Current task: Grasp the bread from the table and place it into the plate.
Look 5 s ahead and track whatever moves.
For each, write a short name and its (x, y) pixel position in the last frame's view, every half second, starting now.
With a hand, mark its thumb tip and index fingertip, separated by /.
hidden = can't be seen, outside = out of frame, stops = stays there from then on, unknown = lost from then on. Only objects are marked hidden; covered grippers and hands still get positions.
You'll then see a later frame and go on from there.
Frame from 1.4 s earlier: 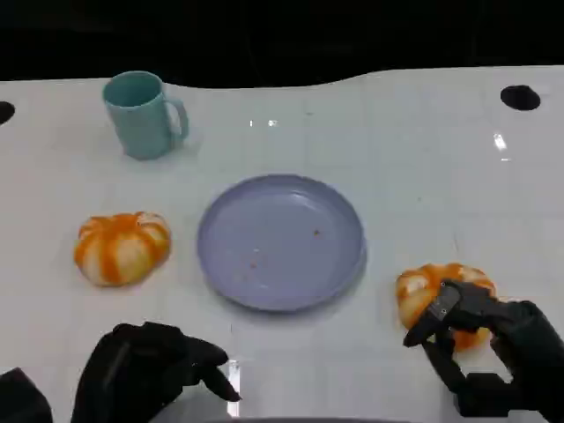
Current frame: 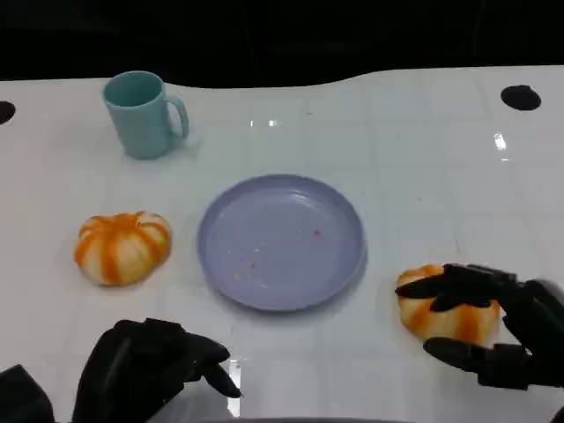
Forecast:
orange striped bread roll: (447, 307) (447, 307) (447, 307) (447, 307) (445, 307) (439, 302) (430, 292) (423, 270) (422, 239) (404, 211) (342, 212)
left robot hand: (241, 396)/(229, 354) (243, 396)/(233, 355) (246, 396)/(237, 355) (248, 396)/(240, 355) (253, 396)/(243, 355) (257, 399)/(248, 358) (261, 399)/(253, 358) stops
right robot hand: (424, 345)/(396, 291) (449, 353)/(411, 286) (473, 360)/(427, 282) (481, 360)/(432, 276) (470, 355)/(424, 273) (453, 350)/(413, 271) (438, 330)/(402, 264) (427, 302)/(396, 250) (422, 273)/(402, 220) (404, 250)/(388, 194) (351, 252)/(325, 196)

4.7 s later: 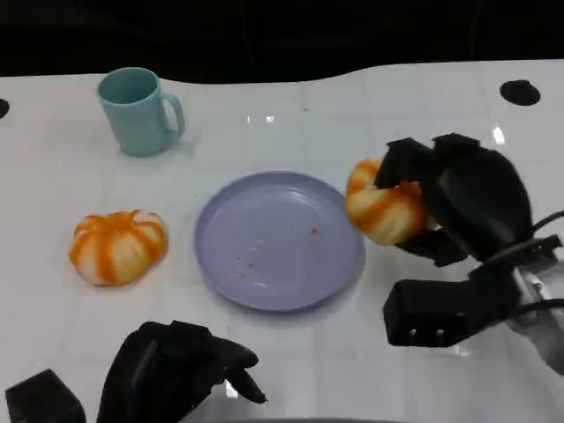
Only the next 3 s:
orange striped bread roll: (393, 201) (328, 218) (285, 239) (256, 258) (261, 259) stops
right robot hand: (394, 243)/(376, 185) (336, 257)/(310, 201) (304, 261)/(276, 196) (302, 268)/(270, 185) (337, 302)/(303, 221) (388, 332)/(358, 291) (426, 341)/(398, 345)

